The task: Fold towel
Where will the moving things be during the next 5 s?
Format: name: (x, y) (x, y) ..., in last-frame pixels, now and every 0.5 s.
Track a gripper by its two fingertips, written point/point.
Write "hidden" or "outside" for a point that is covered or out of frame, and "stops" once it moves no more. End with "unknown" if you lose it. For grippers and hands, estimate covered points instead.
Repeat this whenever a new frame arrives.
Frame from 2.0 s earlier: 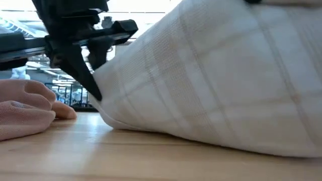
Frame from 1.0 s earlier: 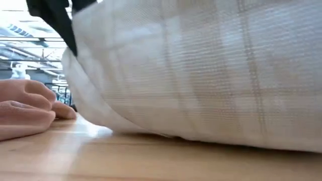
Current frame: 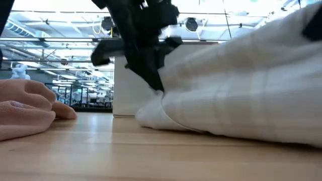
white and beige plaid towel: (247, 90) (247, 105) (249, 105) (247, 102) (239, 96) (239, 96) (239, 96) (236, 100) (231, 108) (222, 114) (212, 116)
robot's left gripper: (163, 91)/(162, 92) (173, 104)/(171, 105) (177, 99)/(173, 103) (175, 93)/(169, 102) (174, 56)/(169, 62) (142, 79)/(123, 76) (170, 94)/(152, 95) (173, 113)/(155, 123) (152, 123)/(135, 131) (141, 102)/(123, 110) (125, 88)/(106, 99)
robot's right gripper: outside outside outside outside (320, 76)/outside outside outside (206, 83)/(216, 76) (231, 128)/(242, 120) (224, 130)/(236, 123) (207, 136)/(218, 128)

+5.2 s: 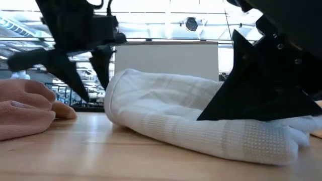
white and beige plaid towel: (209, 116) (212, 110) (214, 106) (200, 106) (185, 105) (177, 101) (169, 98) (134, 94) (78, 110) (63, 121) (67, 121)
robot's left gripper: (107, 90)/(88, 100) (118, 29)/(84, 35) (164, 33)/(143, 39) (171, 65)/(148, 75) (169, 65)/(151, 79) (188, 45)/(167, 55) (118, 56)/(114, 57) outside outside outside outside
robot's right gripper: (210, 128)/(221, 121) outside outside/(320, 22) (301, 81)/(296, 74) (252, 87)/(251, 86) (209, 34)/(209, 34) (173, 29)/(173, 29) (203, 18)/(198, 18) (192, 93)/(179, 79) (156, 121)/(149, 102) (115, 92)/(119, 76)

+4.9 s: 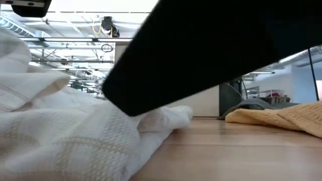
white and beige plaid towel: (68, 121) (65, 121) (69, 119) (100, 111) (131, 102) (156, 96) (157, 99) (158, 101) (159, 104) (161, 107) (163, 109)
pink towel: hidden hidden hidden hidden hidden (40, 105) (37, 106) (35, 107) stops
robot's left gripper: outside outside outside (61, 96)/outside (96, 92)/(95, 93) (68, 81)/(67, 81) (40, 68)/(24, 71) (50, 45)/(38, 50) (88, 6)/(71, 3) (156, 70)/(147, 71) (161, 120)/(153, 124)
robot's right gripper: (133, 89)/(129, 72) (94, 130)/(103, 108) (117, 158)/(118, 157) (119, 161)/(119, 158) (204, 144)/(203, 143) (254, 106)/(253, 105) (282, 116)/(280, 115) (284, 116)/(283, 115) (287, 117)/(285, 116) (278, 114)/(276, 113) (274, 113)/(272, 112)

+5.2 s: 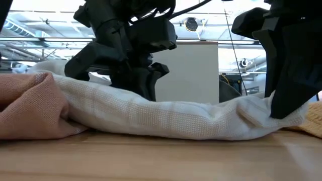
robot's left gripper: (155, 123)/(154, 124) (144, 93)/(144, 93) (94, 94)/(94, 94) (92, 84)/(90, 84) (103, 25)/(96, 23) outside (222, 51)/(216, 61) (252, 93)/(248, 108) (253, 96)/(248, 109) (249, 101)/(244, 113) (246, 104)/(241, 116)
robot's right gripper: (273, 112)/(272, 112) (281, 128)/(279, 127) (303, 142)/(301, 141) (310, 141)/(308, 139) (309, 138)/(307, 137) (303, 73)/(278, 69) outside outside outside (306, 133)/(283, 119) (291, 143)/(289, 142)

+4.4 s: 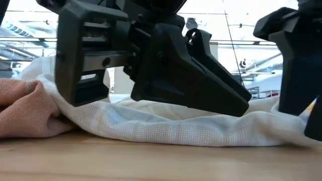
white and beige plaid towel: (164, 112) (159, 110) (155, 109) (150, 107) (143, 101) (136, 96) (141, 83) (143, 69) (120, 47) (164, 20) (179, 45)
pink towel: (29, 109) (29, 109) (29, 108) (29, 107) (27, 103) (25, 98) (28, 97) (30, 97) (32, 100) (33, 104) (33, 104)
robot's left gripper: (250, 99)/(245, 112) (248, 102)/(243, 114) (243, 105)/(239, 118) (242, 102)/(242, 110) (177, 133)/(175, 135) (92, 92)/(87, 94) (154, 42)/(152, 43) outside outside outside outside
robot's right gripper: (311, 133)/(287, 119) (299, 145)/(297, 144) (249, 109)/(249, 109) (232, 94)/(232, 94) (293, 33)/(272, 35) (304, 87)/(261, 66) (260, 152)/(235, 119) (214, 124)/(212, 116) outside outside outside

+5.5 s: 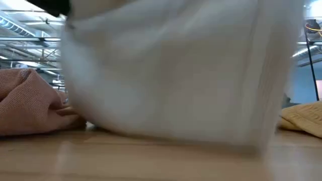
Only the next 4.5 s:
white and beige plaid towel: (181, 68) (122, 93) (98, 103) (98, 103) (98, 103) (98, 103) (98, 103) (99, 103) (101, 101) (103, 98)
robot's left gripper: (81, 17)/(69, 11) outside outside outside outside outside outside outside (90, 7)/outside (41, 8)/outside
robot's right gripper: outside (258, 19)/(234, 32) (229, 71)/(210, 72) outside outside outside/(126, 9) (114, 14)/(108, 38) (71, 2)/(71, 3) (86, 39)/(86, 39) (120, 32)/(120, 36)

